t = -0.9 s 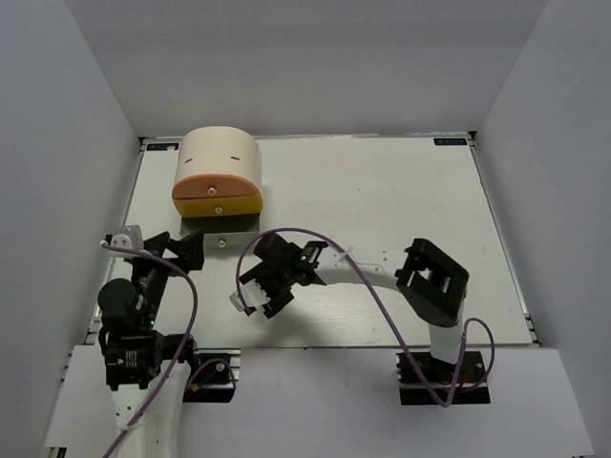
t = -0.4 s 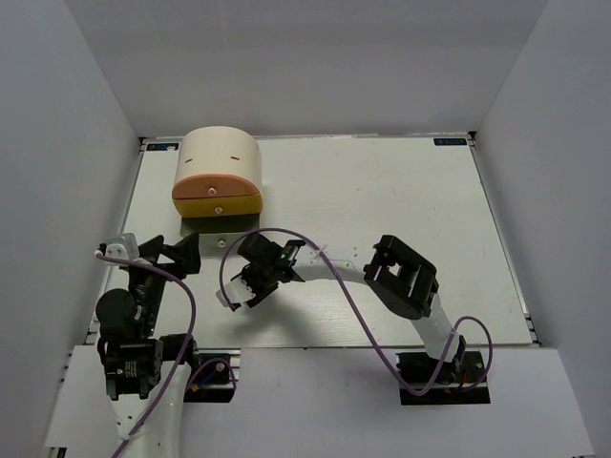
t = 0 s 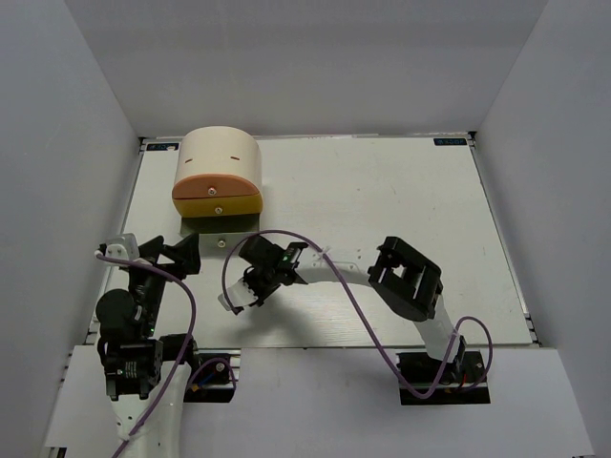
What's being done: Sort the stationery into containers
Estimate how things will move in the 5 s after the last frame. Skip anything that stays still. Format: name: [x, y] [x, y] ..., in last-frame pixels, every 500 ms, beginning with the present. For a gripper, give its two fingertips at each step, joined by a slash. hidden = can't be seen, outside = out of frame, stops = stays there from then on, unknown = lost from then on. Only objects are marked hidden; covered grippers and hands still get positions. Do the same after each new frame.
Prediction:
grey bottom drawer: [221, 231] [221, 231] [221, 231] [221, 231] [221, 231] [221, 231] [221, 229] [221, 221] [221, 215] [221, 208] [221, 208]
robot's right gripper: [255, 289]/[252, 286] [247, 263]/[245, 258] [241, 228]/[241, 223] [245, 224]/[245, 212] [239, 224]/[239, 224] [233, 261]/[232, 261] [230, 240]/[230, 240] [229, 231]/[229, 230] [234, 226]/[234, 225] [238, 234]/[238, 232] [260, 246]/[264, 218]

